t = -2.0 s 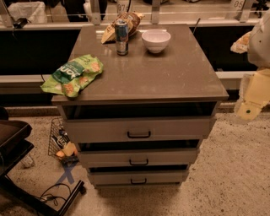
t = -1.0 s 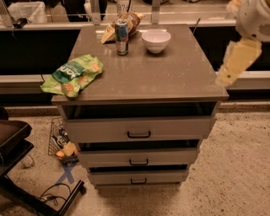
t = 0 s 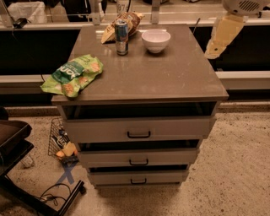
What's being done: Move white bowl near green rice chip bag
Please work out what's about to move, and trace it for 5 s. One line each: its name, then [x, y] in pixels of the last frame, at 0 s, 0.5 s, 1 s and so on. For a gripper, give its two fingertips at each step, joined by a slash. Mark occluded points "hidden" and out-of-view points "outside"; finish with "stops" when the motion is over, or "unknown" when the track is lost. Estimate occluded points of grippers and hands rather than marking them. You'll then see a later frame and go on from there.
white bowl: [156, 41] [156, 41] [156, 41] [156, 41] [156, 41] [156, 41] [156, 41] [157, 41] [158, 41] [160, 36] [163, 30]
robot gripper with yellow fingers: [210, 57]/[219, 0] [191, 53]/[197, 0] [179, 52]/[180, 2] [173, 53]/[169, 5] [172, 56]/[164, 12] [170, 62]/[161, 19] [167, 67]/[160, 27] [162, 61]/[159, 36] [159, 55]/[158, 44] [163, 49]/[162, 38] [167, 42]/[165, 31]

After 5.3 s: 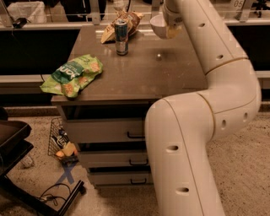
white bowl: [165, 26] [167, 17] [173, 12] [178, 7] [162, 19] [136, 40] [118, 54] [112, 63] [111, 68] stops
robot gripper with yellow fingers: [169, 38]/[167, 27] [173, 29]/[171, 16] [180, 25]/[177, 10] [186, 22]/[184, 5] [172, 36]/[169, 19] [149, 58]/[145, 43] [132, 71]/[127, 58] [126, 78]/[120, 66] [124, 81]/[118, 70] [123, 82]/[118, 71] [133, 88]/[111, 63]

